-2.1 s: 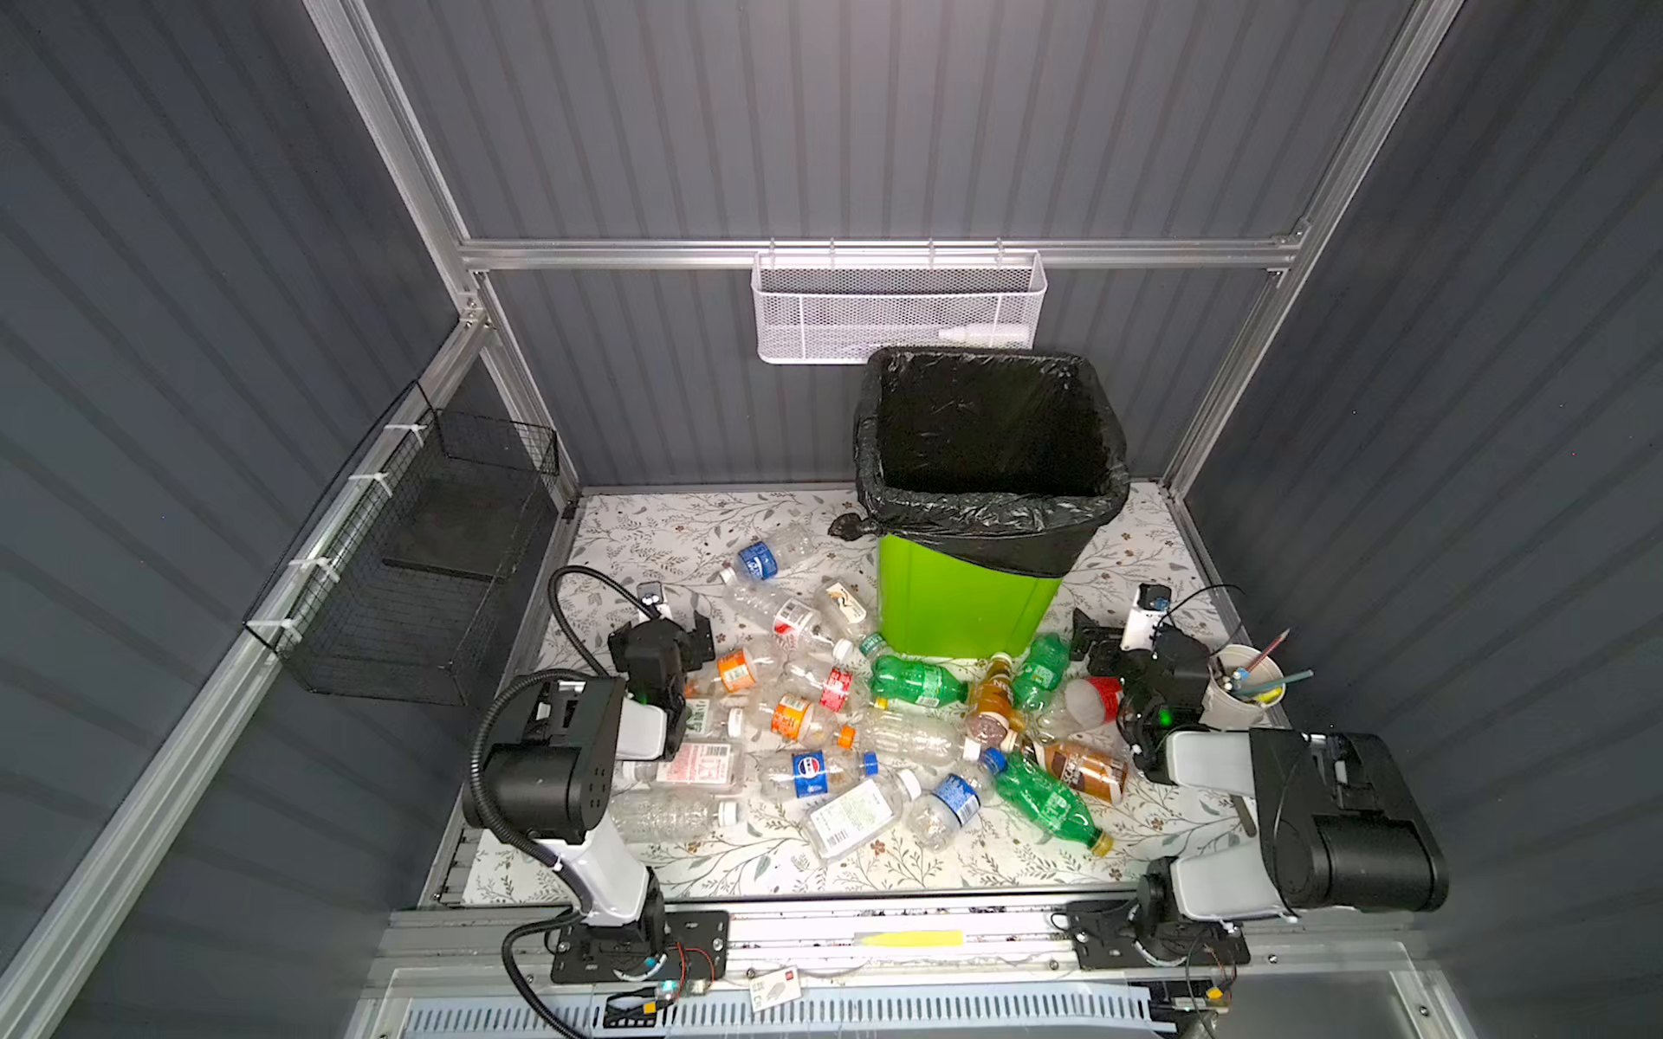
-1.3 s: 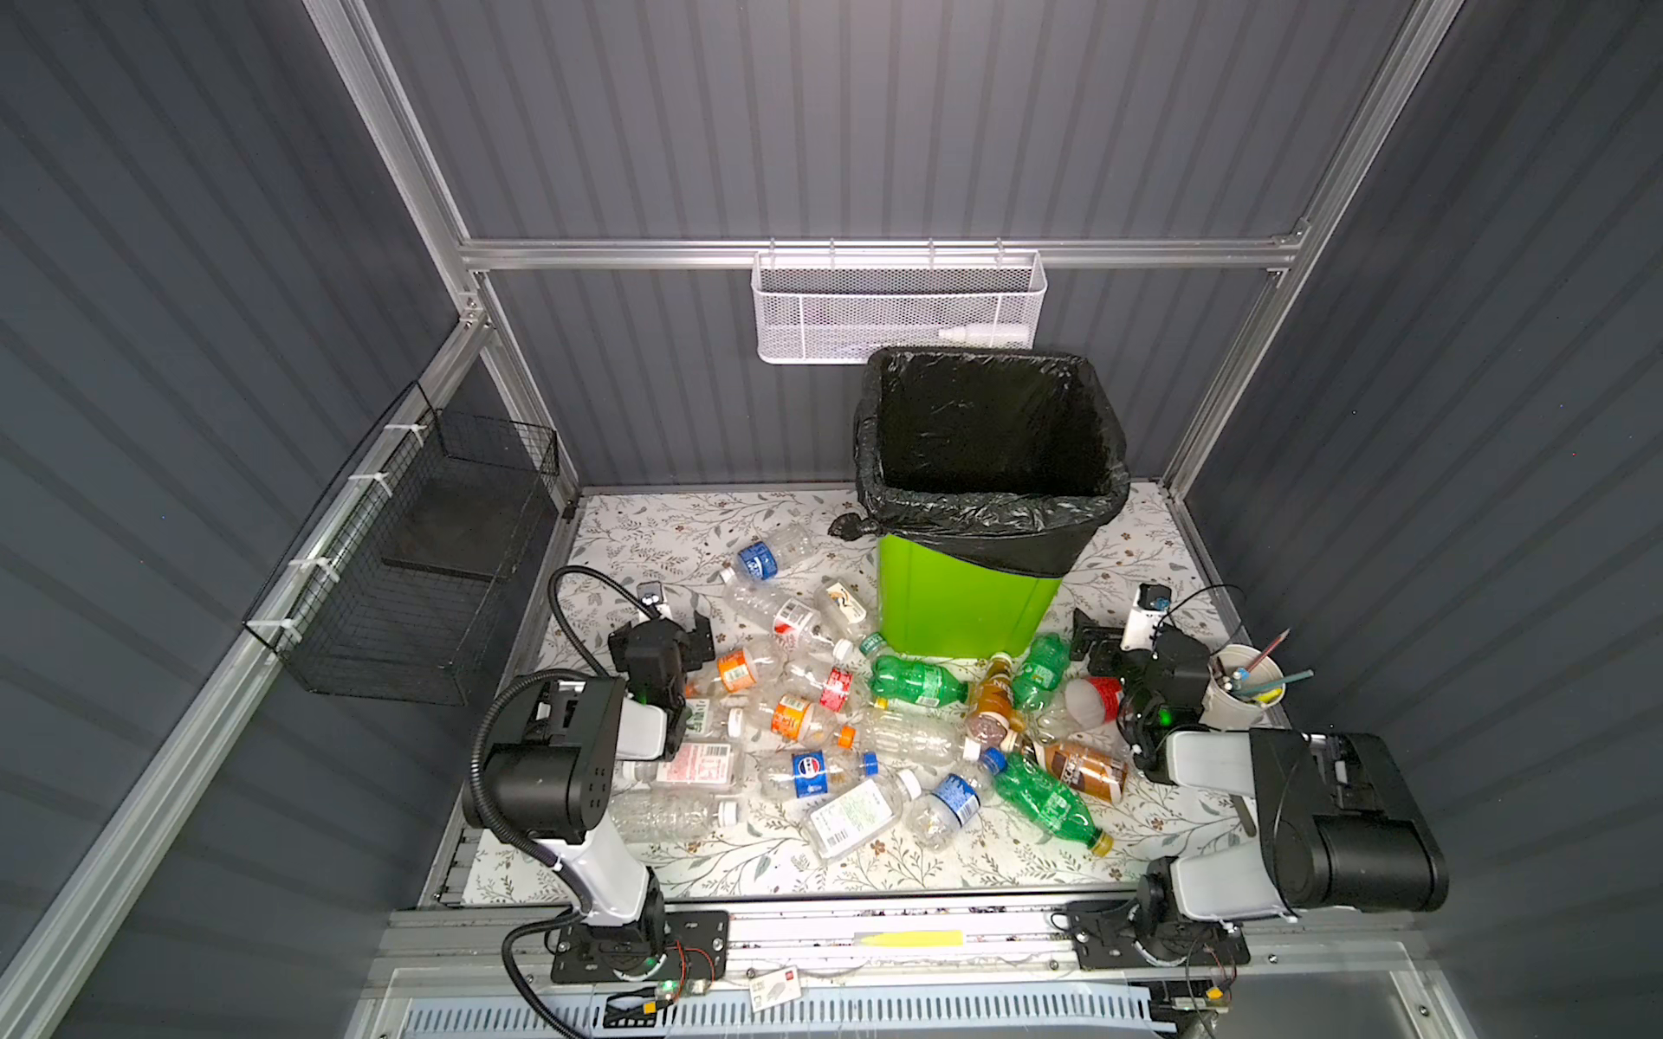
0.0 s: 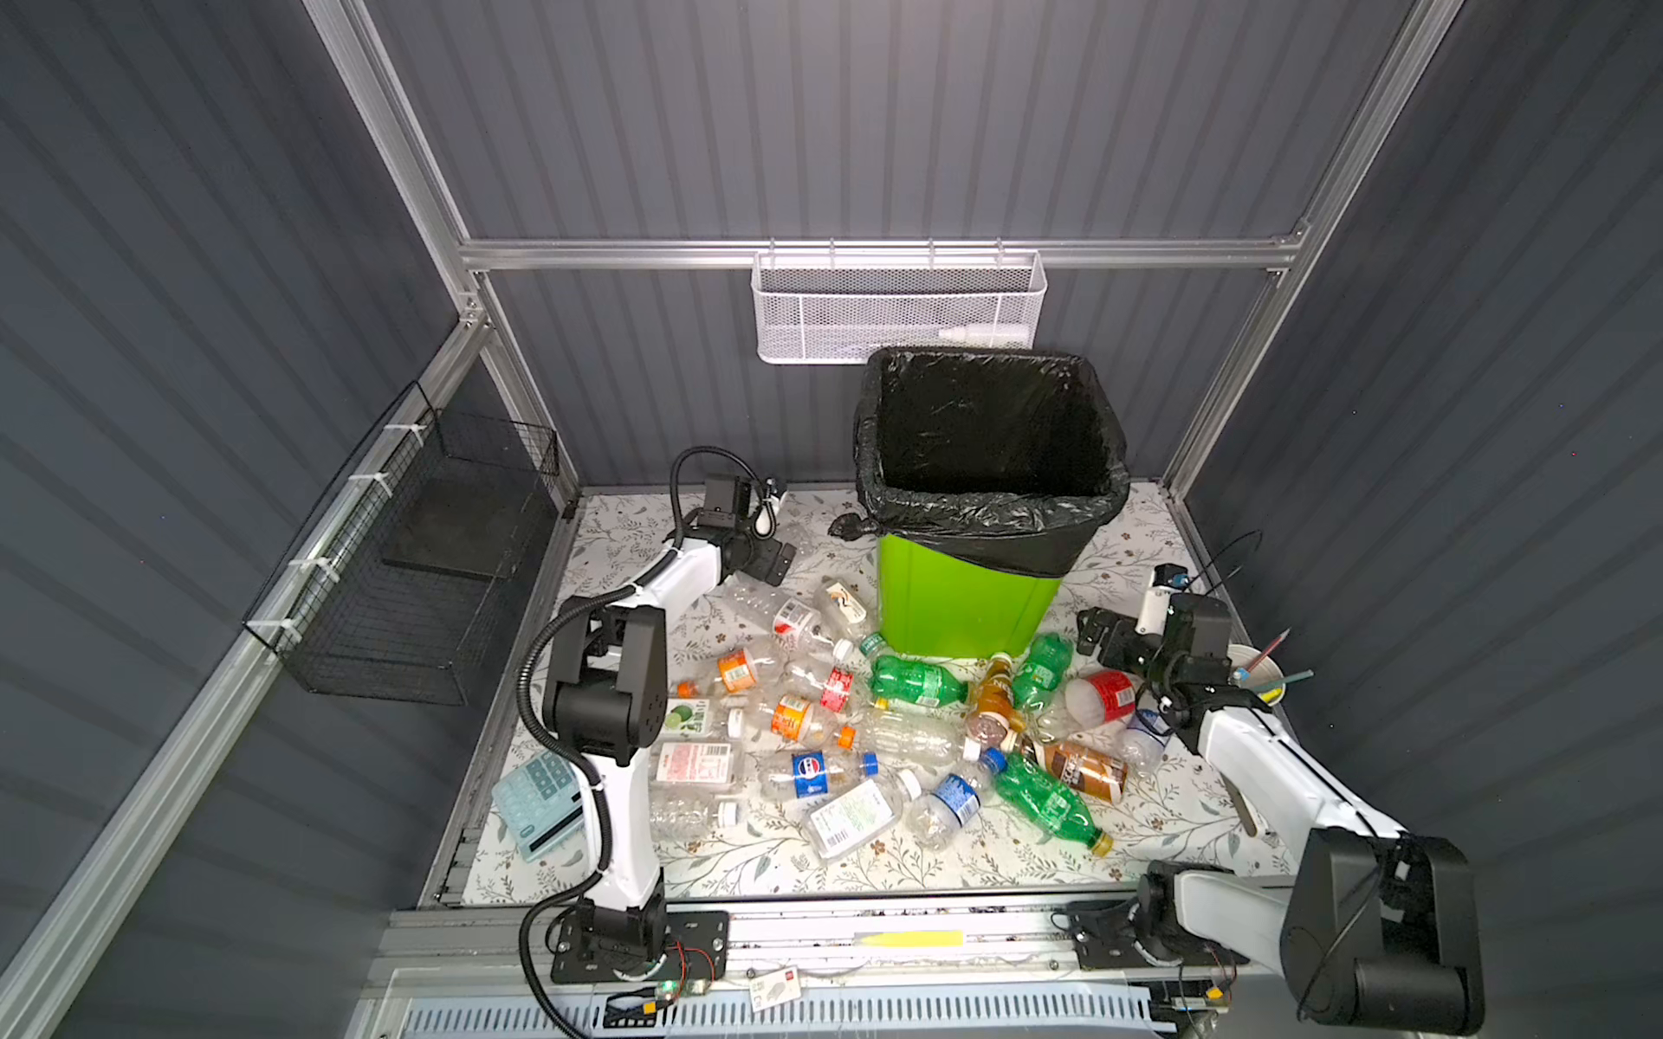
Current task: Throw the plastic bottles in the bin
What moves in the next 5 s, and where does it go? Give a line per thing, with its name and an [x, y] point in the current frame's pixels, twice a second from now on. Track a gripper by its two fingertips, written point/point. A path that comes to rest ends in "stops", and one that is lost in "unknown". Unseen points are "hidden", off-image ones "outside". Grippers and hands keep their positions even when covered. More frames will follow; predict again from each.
clear bottle with blue label and white cap: [766, 556] [766, 556] [761, 558] [756, 553] [689, 371] [876, 291] hidden hidden hidden hidden hidden
robot's left gripper: [735, 528]/[782, 553] [744, 540]/[786, 564] [756, 537]/[787, 554] [754, 530]/[778, 542] [665, 384]/[709, 392] [838, 289]/[895, 314] [824, 339]/[906, 375] [777, 416]/[856, 436] [715, 466]/[790, 472] [716, 476]/[790, 481] [715, 480]/[788, 486]
robot's right gripper: [1084, 614]/[1143, 628] [1081, 625]/[1139, 639] [1081, 626]/[1140, 641] [1082, 624]/[1140, 639] [1094, 607]/[1155, 621] [1103, 593]/[1165, 609] [1111, 598]/[1174, 616] [1118, 630]/[1178, 663] [1127, 680]/[1179, 724] [1133, 715]/[1174, 752] [1128, 719]/[1169, 752]

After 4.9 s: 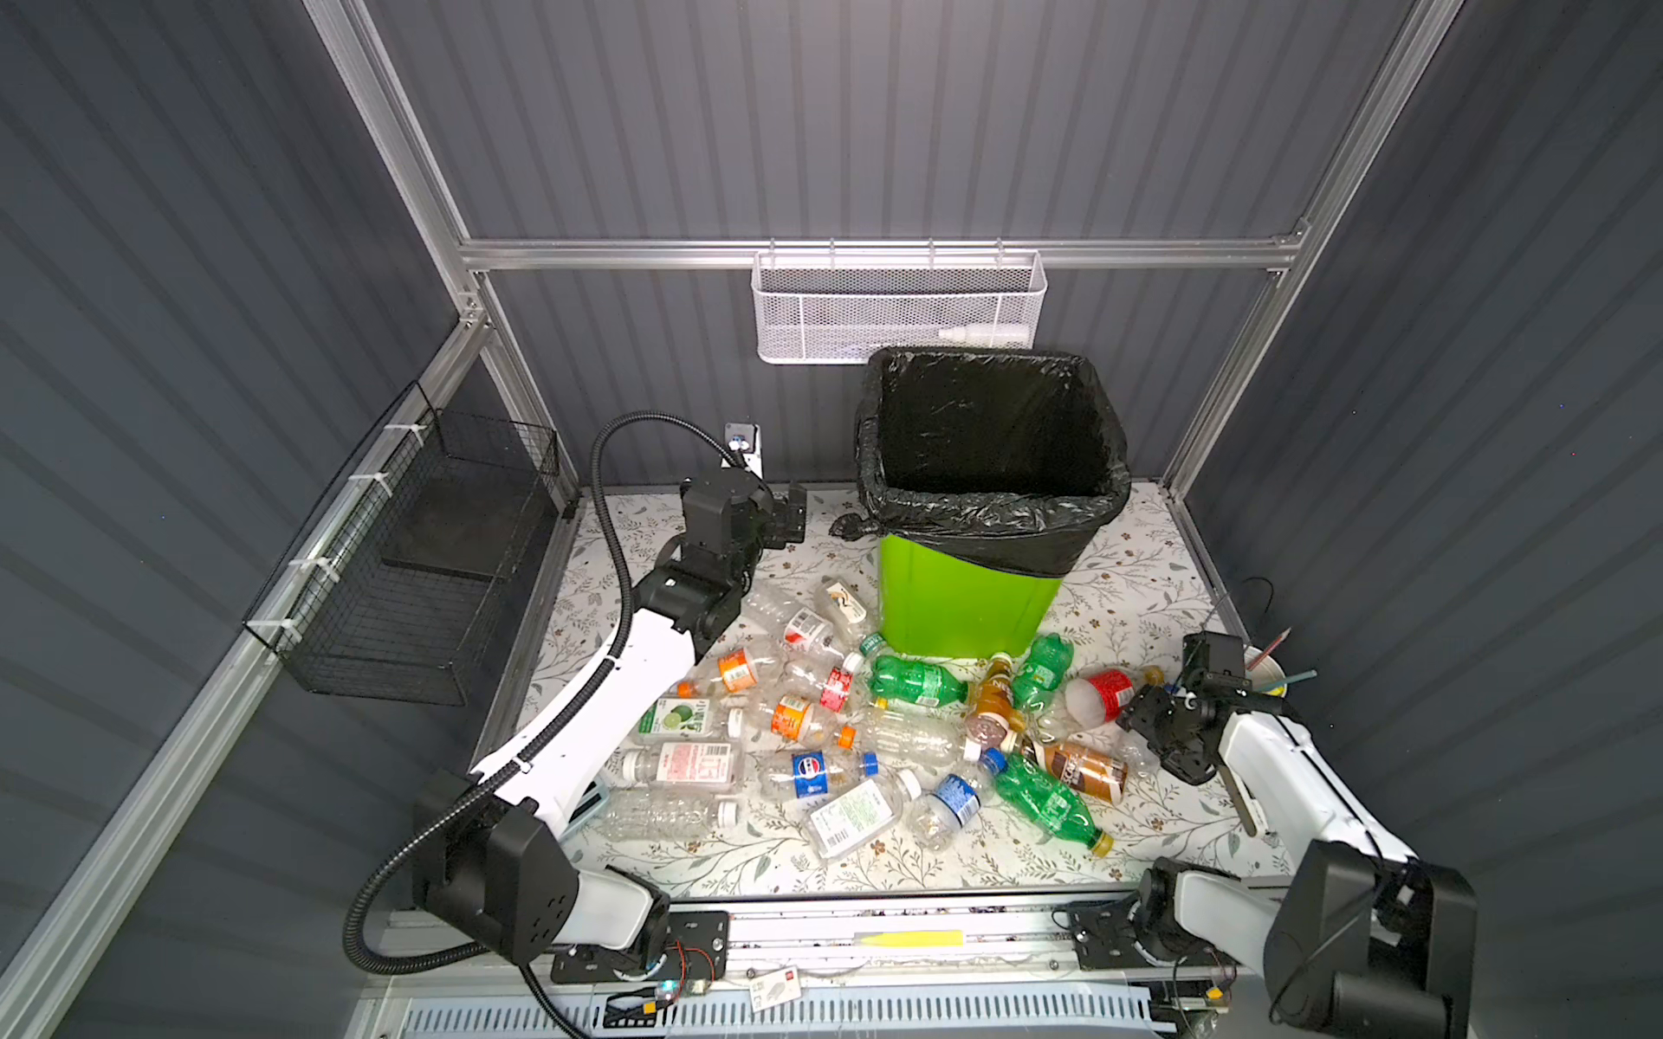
water bottle with blue label and blue cap: [1151, 732] [1155, 722] [1164, 686] [1260, 558] [1351, 371] [941, 470] hidden hidden hidden hidden hidden
robot's left gripper: [715, 479]/[788, 485] [714, 485]/[787, 490] [715, 486]/[787, 490] [706, 499]/[776, 499] [696, 531]/[764, 531] [698, 550]/[764, 552] [706, 592]/[767, 606] [708, 604]/[768, 601] [731, 619]/[784, 597] [739, 623]/[788, 595] [750, 603]/[784, 578]
robot's right gripper: [1131, 717]/[1172, 751] [1129, 722]/[1158, 744] [1139, 698]/[1164, 716] [1219, 570]/[1253, 586] [1277, 396]/[1310, 406] [1053, 426]/[1123, 429] [1139, 476]/[1217, 488] [1142, 560]/[1205, 589] [1133, 596]/[1193, 627] stops

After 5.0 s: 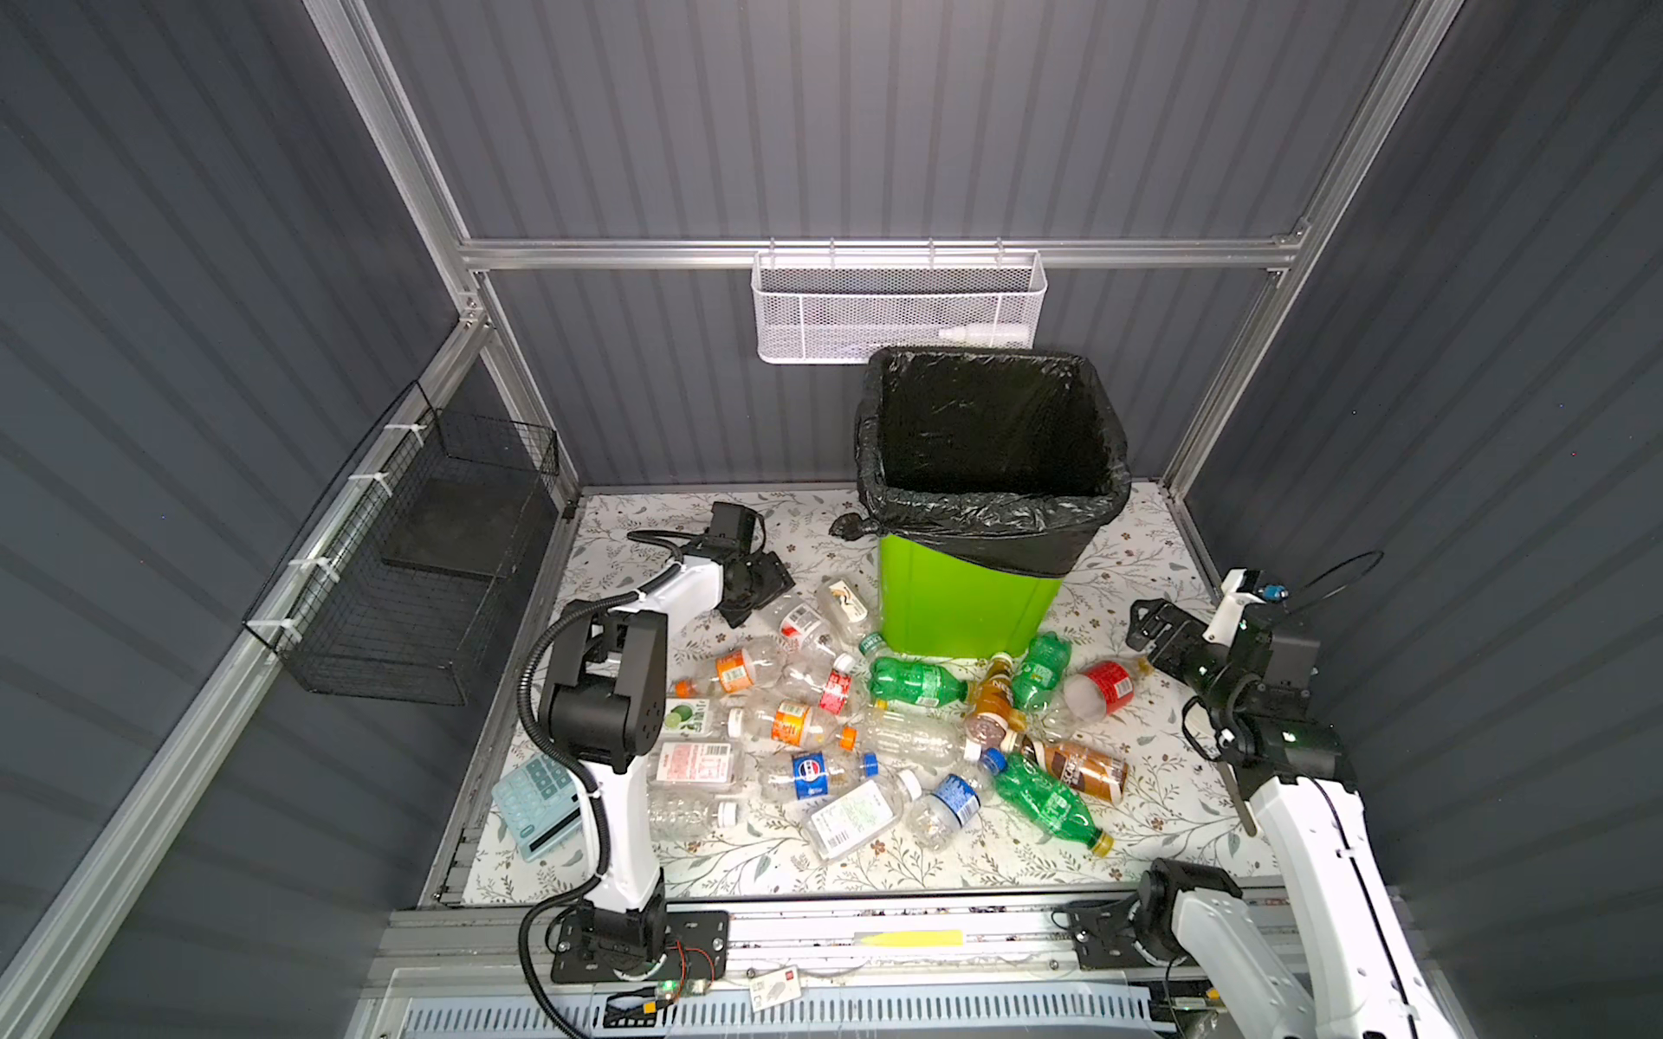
clear bottle with red and white label: [790, 618] [790, 618] [790, 618] [776, 585] [756, 540] [668, 395] [683, 276] [689, 205] hidden hidden hidden
robot's left gripper: [750, 603]/[784, 578] [746, 607]/[786, 578] [750, 605]/[786, 579] [754, 589]/[778, 569] [715, 512]/[740, 490] [550, 360]/[591, 333] [660, 259]/[697, 246] [652, 176]/[695, 173] [807, 296]/[876, 302] [690, 321]/[774, 322] [691, 443]/[760, 435]
robot's right gripper: [1137, 603]/[1195, 635] [1139, 605]/[1197, 637] [1140, 611]/[1198, 644] [1142, 611]/[1201, 644] [1142, 609]/[1200, 642] [1157, 596]/[1215, 632] [1172, 585]/[1231, 622] [1176, 581]/[1235, 618] [1167, 580]/[1225, 614] [1155, 619]/[1207, 663] [1106, 663]/[1145, 712]

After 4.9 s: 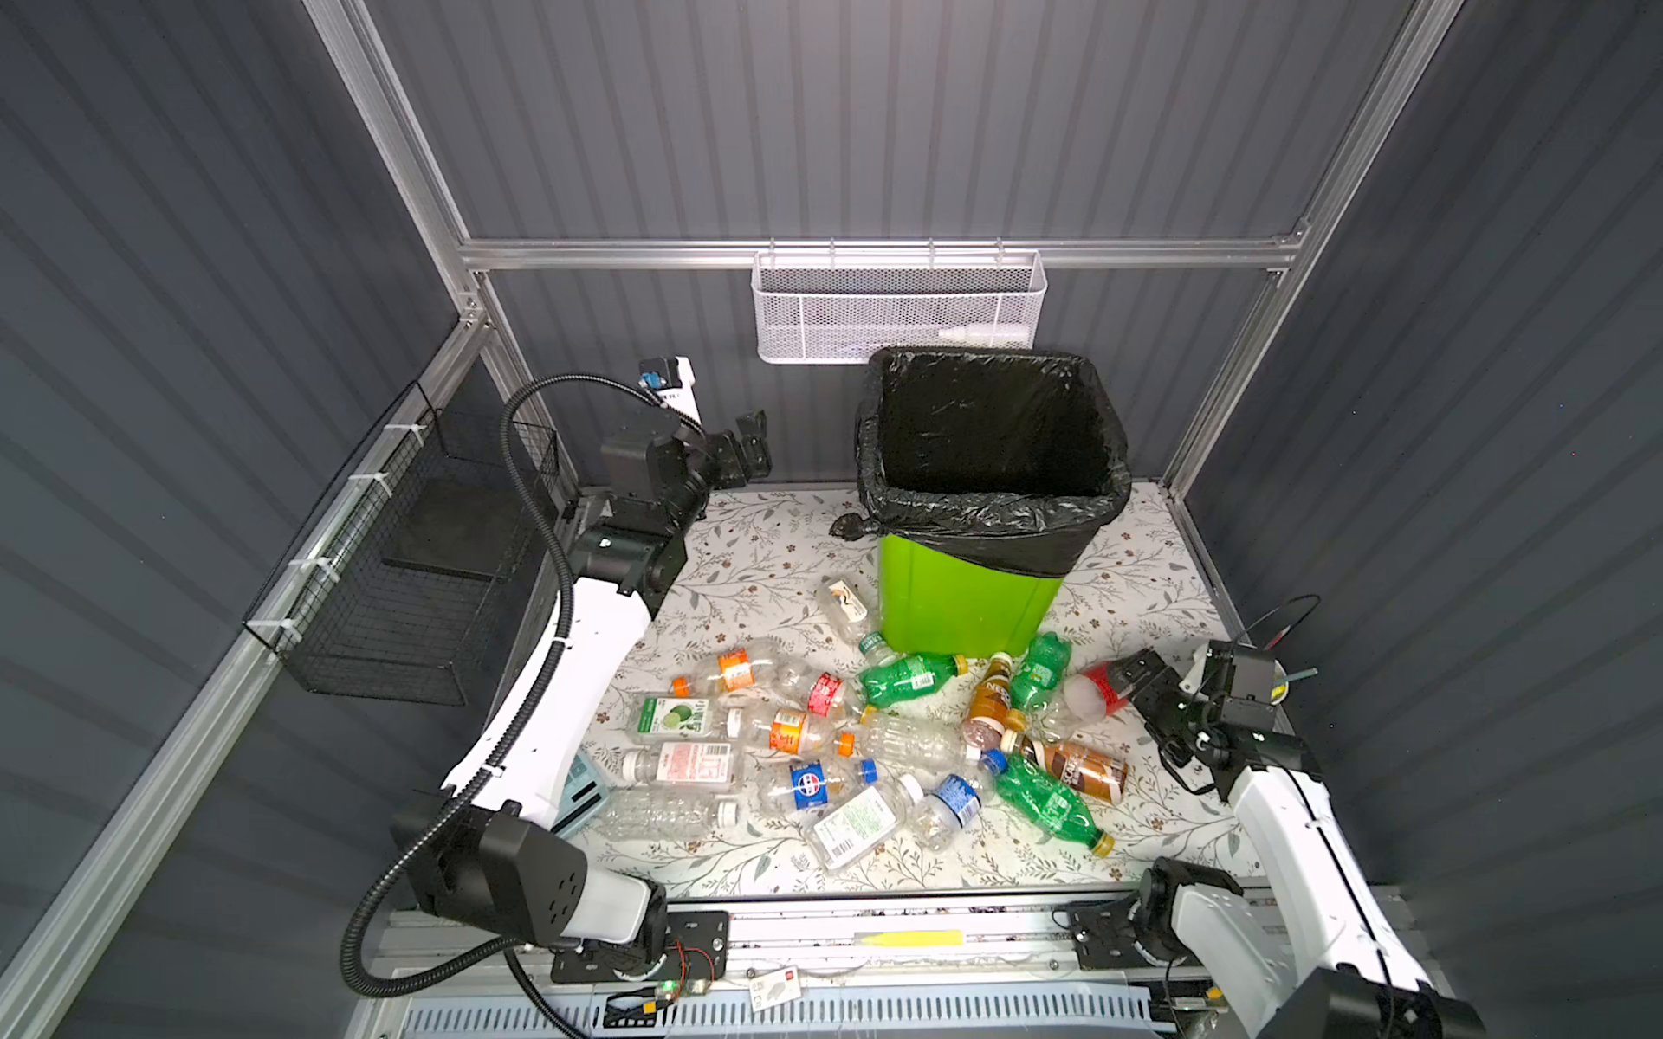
red-label bottle with yellow cap: [1094, 694] [1096, 694] [1108, 678] [1174, 583] [1258, 477] [1362, 336] [909, 460] hidden hidden hidden hidden
robot's left gripper: [686, 425]/[757, 417] [691, 466]/[759, 457] [689, 478]/[756, 468] [685, 494]/[751, 482] [680, 508]/[745, 493] [682, 524]/[745, 508] [679, 536]/[743, 520] [723, 561]/[780, 543] [784, 607]/[835, 584] [805, 595]/[854, 570] [822, 601]/[868, 576]
robot's right gripper: [1114, 664]/[1154, 713] [1098, 666]/[1133, 712] [1095, 666]/[1119, 701] [1101, 648]/[1120, 675] [1253, 462]/[1291, 484] [1276, 308]/[1321, 319] [1120, 390]/[1202, 397] [1157, 500]/[1231, 524] [1166, 570]/[1229, 606] [1160, 583]/[1220, 621] [1167, 595]/[1226, 635]

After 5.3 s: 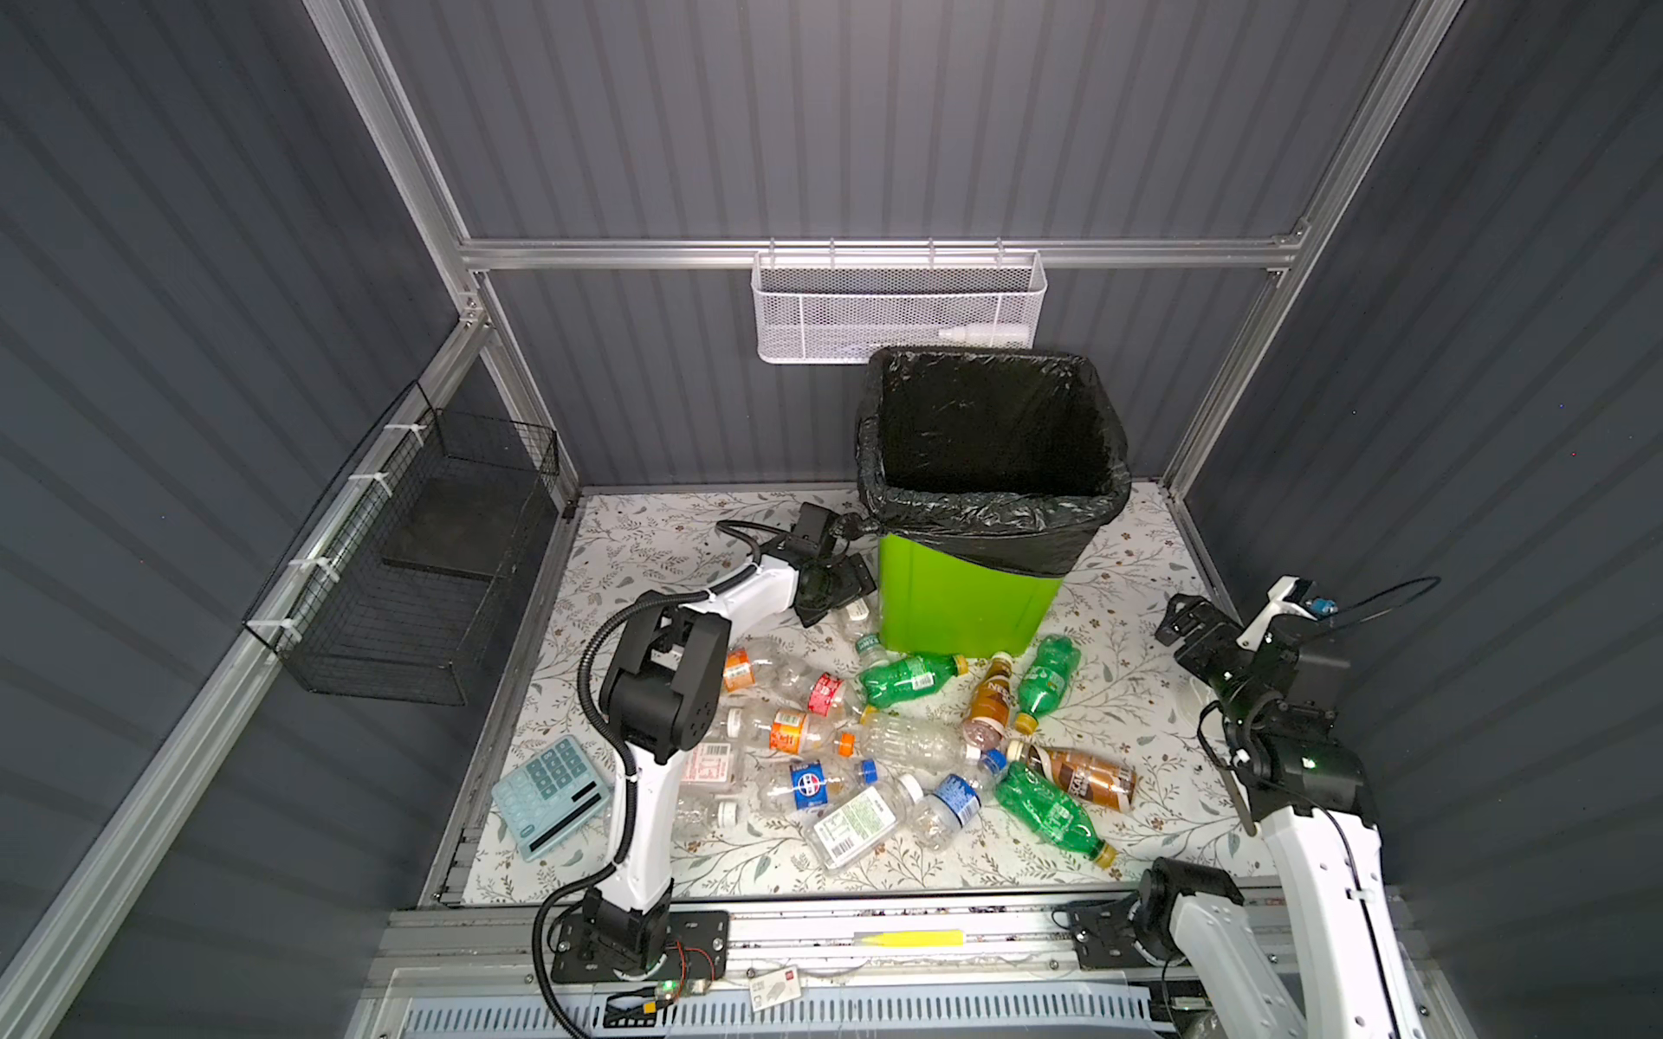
clear bottle with pale label and green neck: [855, 616] [851, 616] [822, 587] [739, 433] [774, 273] hidden hidden hidden hidden hidden hidden
robot's left gripper: [828, 604]/[870, 581] [840, 592]/[866, 577] [812, 587]/[835, 570] [650, 399]/[682, 382] [816, 258]/[875, 259] [731, 329]/[819, 339] [684, 460]/[758, 454] [678, 491]/[749, 482] stops
robot's right gripper: [1176, 597]/[1235, 638] [1181, 600]/[1240, 642] [1185, 600]/[1244, 643] [1191, 594]/[1251, 638] [1177, 575]/[1233, 613] [1172, 575]/[1229, 612] [1151, 625]/[1200, 670] [1067, 672]/[1128, 695] [1009, 741]/[1076, 745] [1004, 786]/[1072, 786] [997, 810]/[1060, 805]

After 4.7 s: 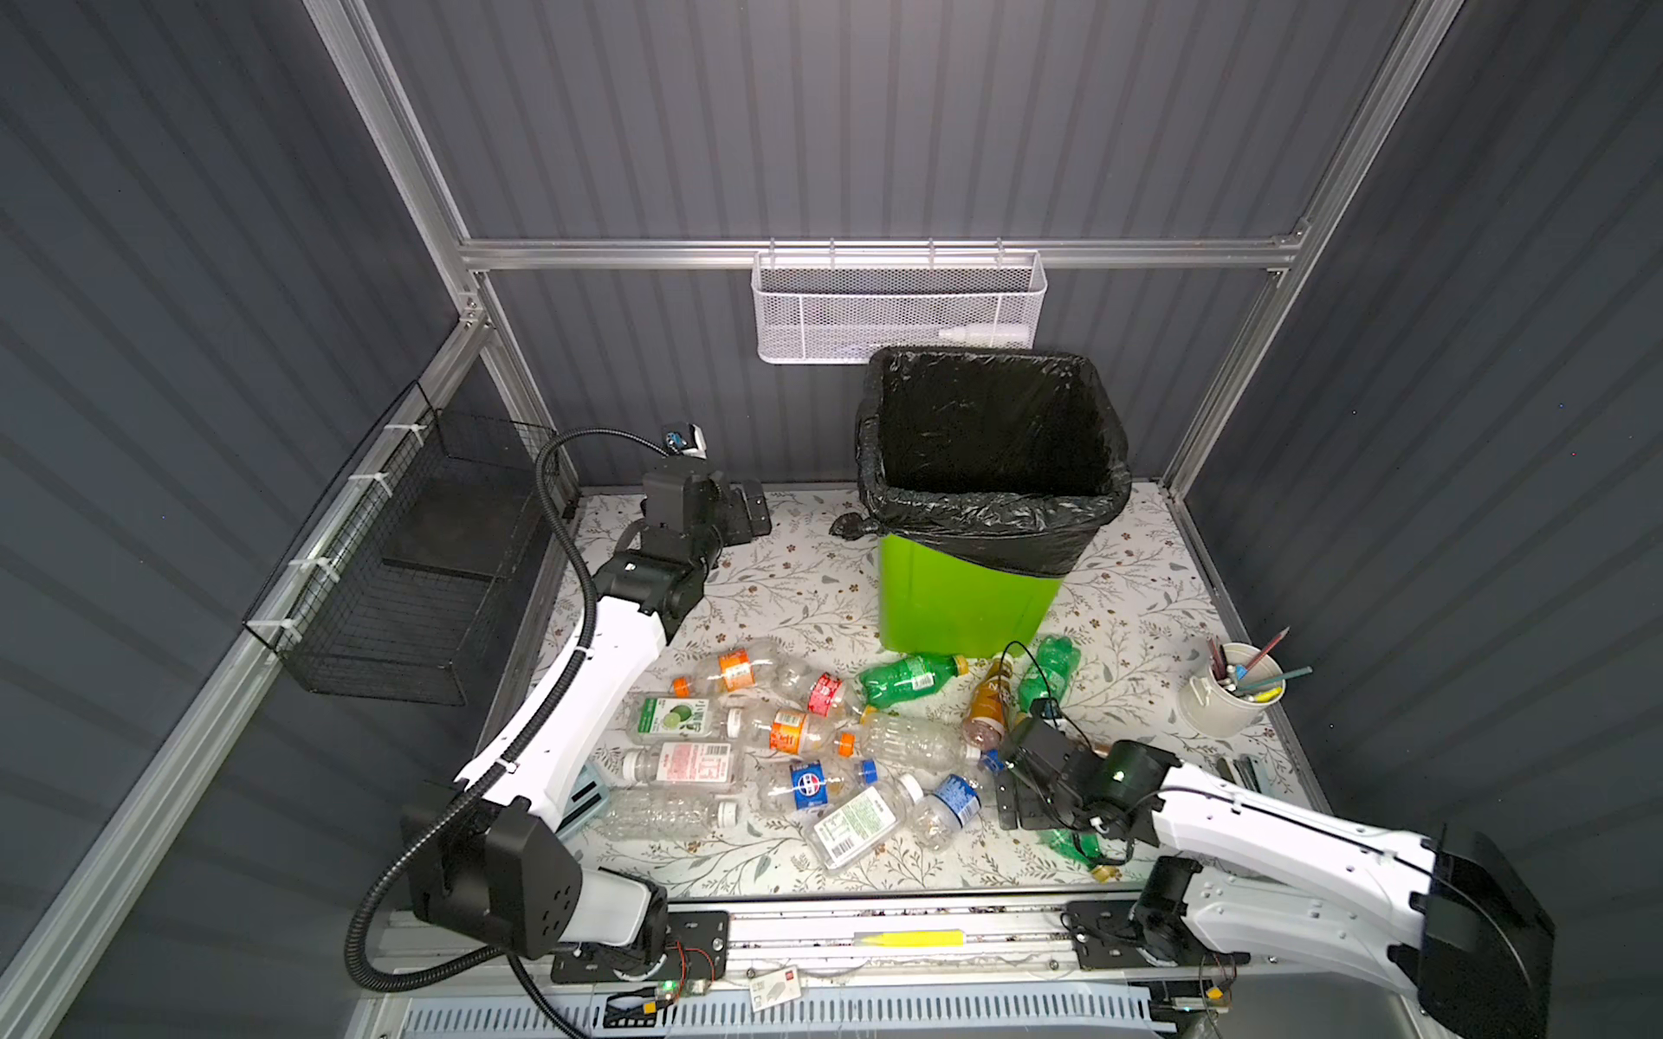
large green bottle with yellow cap: [1052, 823] [1039, 834] [1043, 789] [1194, 567] [1097, 410] hidden hidden hidden hidden hidden hidden
robot's left gripper: [684, 499]/[753, 488] [686, 501]/[755, 489] [689, 513]/[756, 501] [691, 530]/[756, 519] [693, 541]/[757, 529] [690, 559]/[755, 550] [703, 596]/[764, 606] [706, 616]/[754, 652] [712, 637]/[751, 670] [713, 645]/[749, 672] [726, 635]/[750, 651]
robot's right gripper: [999, 794]/[1066, 792] [1003, 810]/[1052, 808] [1007, 771]/[1049, 770] [1118, 547]/[1169, 552] [1211, 303]/[1282, 299] [1004, 400]/[1084, 384] [1107, 479]/[1185, 489] [1145, 544]/[1215, 570] [1154, 554]/[1222, 584] [1157, 566]/[1223, 597] [1167, 570]/[1232, 603]

